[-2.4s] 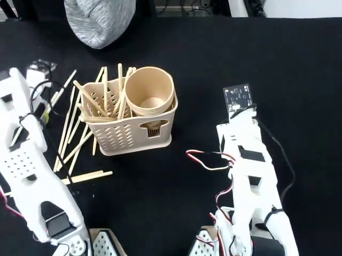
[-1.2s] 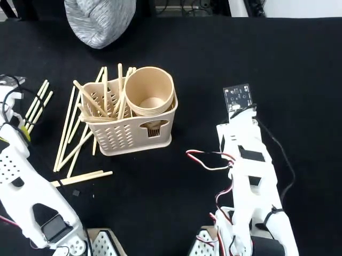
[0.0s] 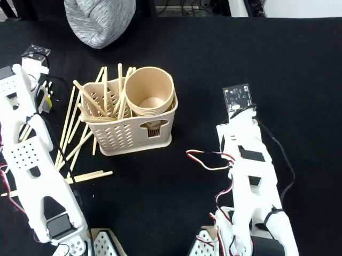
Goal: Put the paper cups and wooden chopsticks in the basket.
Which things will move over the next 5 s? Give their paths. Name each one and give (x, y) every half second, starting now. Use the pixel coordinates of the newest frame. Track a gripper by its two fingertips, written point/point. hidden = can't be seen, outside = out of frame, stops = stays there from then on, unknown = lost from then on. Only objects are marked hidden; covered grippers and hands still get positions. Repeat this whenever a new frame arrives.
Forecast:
wooden chopstick: (27, 121) (28, 128) (26, 133) (23, 116) (4, 72) (30, 80) (73, 78) (96, 88) (111, 95) stops
wooden chopstick: (28, 131) (30, 136) (25, 144) (22, 121) (4, 80) (43, 86) (79, 87) (99, 93) (112, 98) stops
wooden chopstick: (31, 121) (31, 123) (35, 130) (26, 121) stops
left gripper: (50, 106)/(31, 102) (50, 111)/(40, 107) (48, 113)/(43, 110) (34, 90)/(27, 88) (14, 76)/(5, 78) (34, 79)/(25, 84) (71, 67)/(62, 70) (65, 86)/(46, 86) (64, 103)/(38, 101) (78, 108)/(57, 107) (75, 109)/(63, 108)

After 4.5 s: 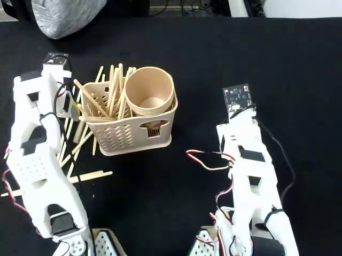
wooden chopstick: (26, 119) (26, 119) (26, 119) (26, 119) (25, 119) (25, 121) (22, 128) hidden hidden (9, 58) (68, 62)
wooden chopstick: (65, 129) (62, 129) (48, 128) (38, 127) (37, 127) (32, 126) (24, 131) hidden hidden (12, 64) (72, 71)
wooden chopstick: (69, 130) (66, 133) stops
left gripper: (79, 109)/(58, 108) (75, 110)/(63, 108) (58, 105)/(48, 103) (46, 101)/(30, 100) (45, 104)/(23, 101) (40, 104)/(26, 102) (33, 107)/(27, 105) (27, 103)/(21, 102) (19, 93)/(12, 93) (19, 54)/(7, 60) (66, 46)/(57, 51)

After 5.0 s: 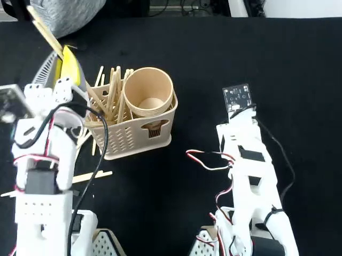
wooden chopstick: (68, 62) (104, 101) stops
wooden chopstick: (72, 71) (112, 97) stops
wooden chopstick: (64, 134) (64, 134) (64, 134) (64, 134) (68, 134) (58, 125) (36, 110) (32, 101) (40, 87) (60, 74) (91, 89)
wooden chopstick: (86, 139) (86, 139) (86, 139) (88, 139) (91, 139) (93, 139) stops
left gripper: (66, 46)/(57, 51) (79, 66)/(42, 75) (44, 91)/(14, 95) (69, 112)/(46, 111) (80, 113)/(69, 111) (67, 101)/(61, 100) (43, 82)/(37, 81) (29, 61)/(22, 62) (40, 67)/(31, 69) (57, 60)/(45, 64) (86, 72)/(67, 75)

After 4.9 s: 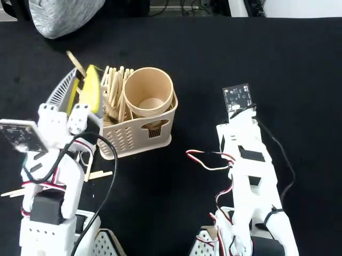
wooden chopstick: (103, 102) (97, 103) stops
wooden chopstick: (91, 85) (94, 105) stops
wooden chopstick: (52, 183) (52, 183) (52, 183) (52, 183) (52, 184) (52, 185) (52, 186) (48, 182) (42, 147) (41, 142) (41, 142)
wooden chopstick: (61, 185) (61, 185) (61, 185) (61, 185) (62, 185) (62, 188) (59, 198) (51, 193) (34, 152) (28, 91) (58, 83)
left gripper: (92, 66)/(77, 68) (65, 95)/(28, 103) (50, 136)/(25, 149) (35, 176)/(22, 195) (33, 177)/(22, 197) (30, 179)/(21, 198) (27, 185)/(21, 195) (21, 175)/(16, 182) (3, 132)/(0, 139) (2, 71)/(0, 76) (6, 33)/(0, 41)

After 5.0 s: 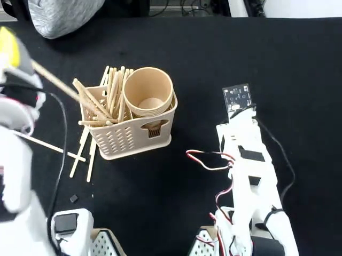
wooden chopstick: (41, 142) (41, 142) (41, 142) (41, 142) (41, 142) (31, 133) (26, 118) (44, 86) (78, 88) (79, 93) (77, 108)
wooden chopstick: (58, 83) (76, 79) (89, 106) stops
left gripper: (6, 33)/(0, 41) (58, 42)/(43, 45) (82, 85)/(46, 93) (21, 114)/(2, 133) (25, 124)/(9, 134) (13, 110)/(4, 118) (6, 94)/(2, 100) (20, 65)/(11, 71) (83, 70)/(58, 74) (68, 80)/(39, 84) (58, 78)/(30, 86)

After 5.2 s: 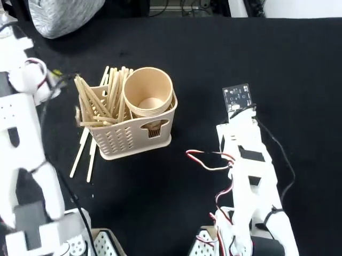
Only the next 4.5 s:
wooden chopstick: (77, 117) (68, 142) (59, 166) (45, 159) hidden (13, 72) (78, 80) (79, 80) (81, 88) (99, 104)
wooden chopstick: (89, 105) (89, 105) (89, 105) (89, 105) (89, 105) (89, 105) (93, 103) (96, 104) (98, 105) (98, 105)
left gripper: (61, 75)/(35, 85) (59, 107)/(34, 115) (58, 140)/(33, 145) (44, 140)/(36, 143) outside (2, 47)/(0, 59) (55, 59)/(44, 62) (58, 54)/(47, 57) (66, 50)/(47, 53) (99, 67)/(63, 69)

